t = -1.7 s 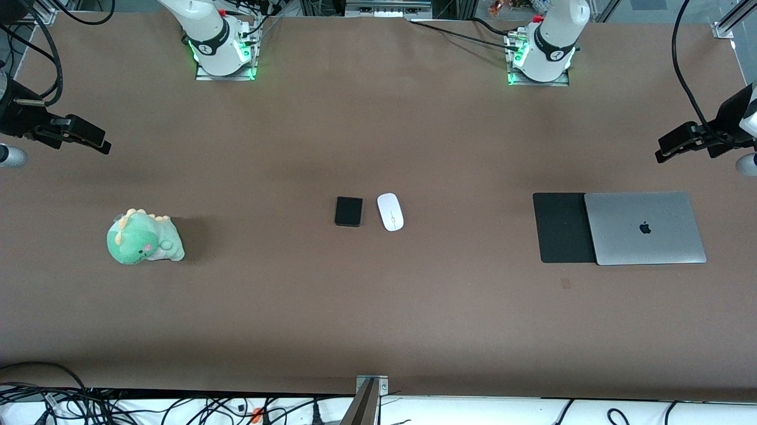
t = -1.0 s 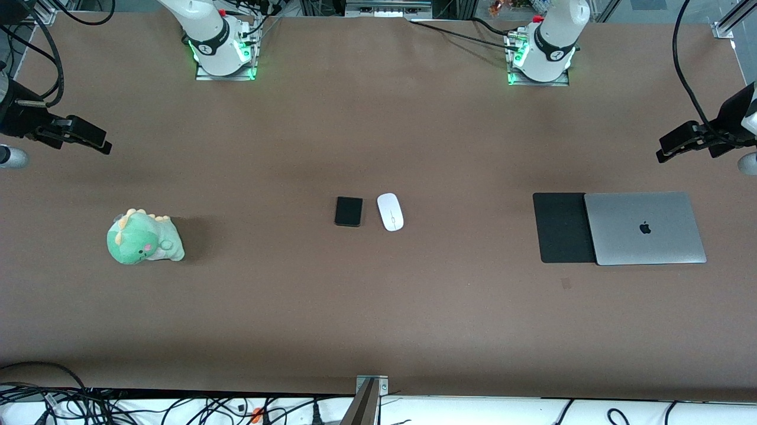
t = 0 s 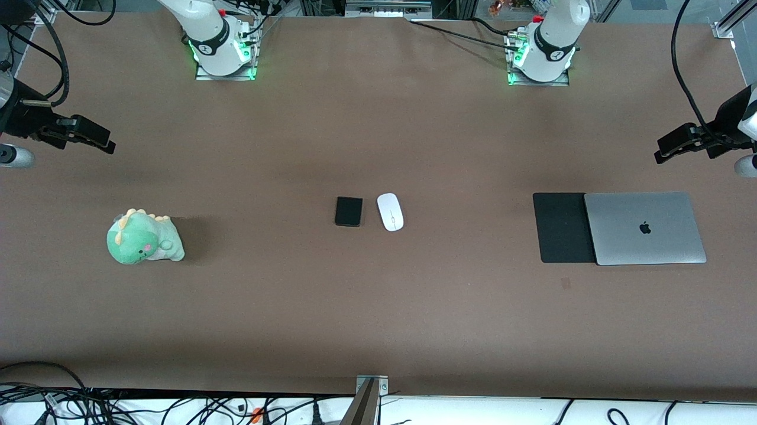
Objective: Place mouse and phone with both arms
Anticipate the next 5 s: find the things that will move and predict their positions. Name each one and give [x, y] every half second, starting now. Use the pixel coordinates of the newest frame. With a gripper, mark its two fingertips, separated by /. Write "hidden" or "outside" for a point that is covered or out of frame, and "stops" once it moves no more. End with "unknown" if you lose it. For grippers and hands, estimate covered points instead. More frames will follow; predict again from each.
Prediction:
robot's left gripper: [658, 159]/[707, 153] [657, 160]/[706, 154] [657, 160]/[705, 155] [657, 160]/[705, 155] [657, 160]/[705, 155] [655, 161]/[703, 155] [650, 165]/[697, 157] [587, 193]/[627, 182] [483, 214]/[519, 200] [399, 225]/[432, 214] [371, 214]/[402, 207]

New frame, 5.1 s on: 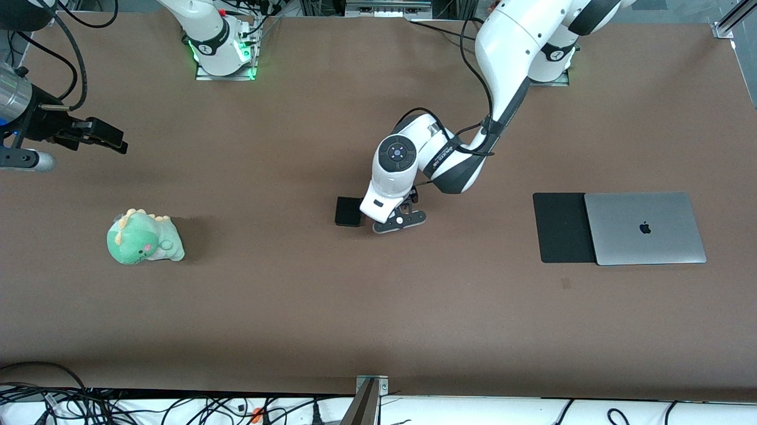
white computer mouse: hidden [390, 211] [390, 211] [390, 211] [398, 218] [405, 225] [446, 239] [522, 239] [563, 228] [567, 222] [559, 224]
robot's left gripper: [371, 213]/[401, 206] [375, 211]/[405, 205] [377, 209]/[406, 202] [375, 210]/[404, 202] [379, 210]/[402, 203] [382, 213]/[400, 207] [428, 240]/[448, 232] [511, 238]/[533, 232] [574, 219]/[596, 217] [557, 218]/[577, 217] [548, 222]/[569, 221]
robot's right gripper: [81, 148]/[125, 152] [86, 148]/[130, 151] [86, 148]/[130, 151] [87, 148]/[131, 150] [93, 148]/[137, 150] [112, 149]/[155, 151] [148, 156]/[190, 159] [218, 179]/[256, 186] [290, 206]/[323, 212] [322, 206]/[353, 212] [333, 208]/[364, 212]

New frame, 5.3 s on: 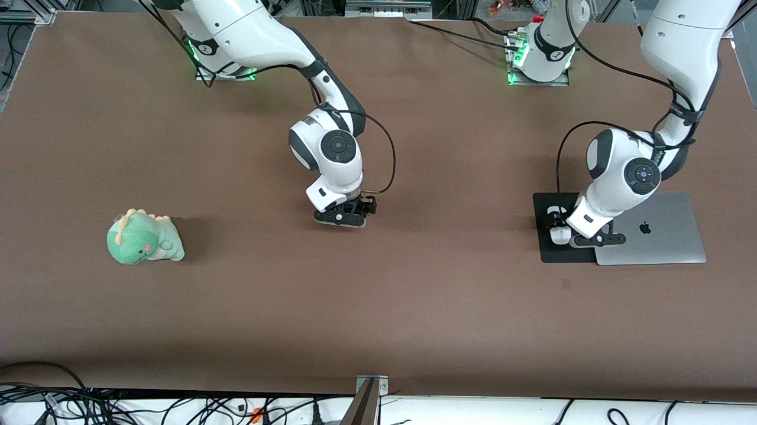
small black phone: [348, 211] [348, 211] [346, 212] [316, 224] [277, 226] [235, 226] [214, 227] stops
robot's left gripper: [548, 228]/[577, 227] [582, 229]/[618, 228] [643, 183]/[691, 179] [666, 163]/[719, 159] [660, 163]/[709, 158] [657, 163]/[705, 158] [657, 164]/[705, 159] [661, 164]/[709, 158] stops
robot's right gripper: [334, 210]/[364, 215] [332, 212]/[361, 215] [335, 213]/[360, 216] [305, 222]/[331, 224] [247, 236]/[275, 236] [212, 234]/[237, 233] [201, 232]/[227, 230] [192, 236]/[223, 234] [161, 220]/[197, 219] [119, 170]/[159, 170] [85, 139]/[129, 139]

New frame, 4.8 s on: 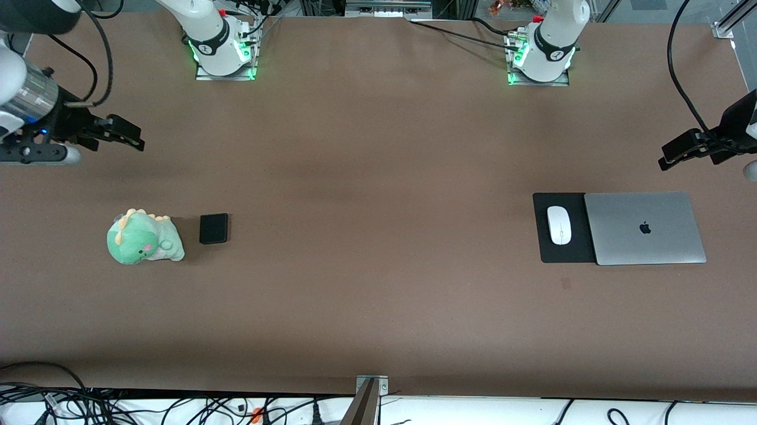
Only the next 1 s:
robot's right gripper: [102, 150]/[144, 150] [75, 134]/[120, 135] [52, 137]/[98, 139]

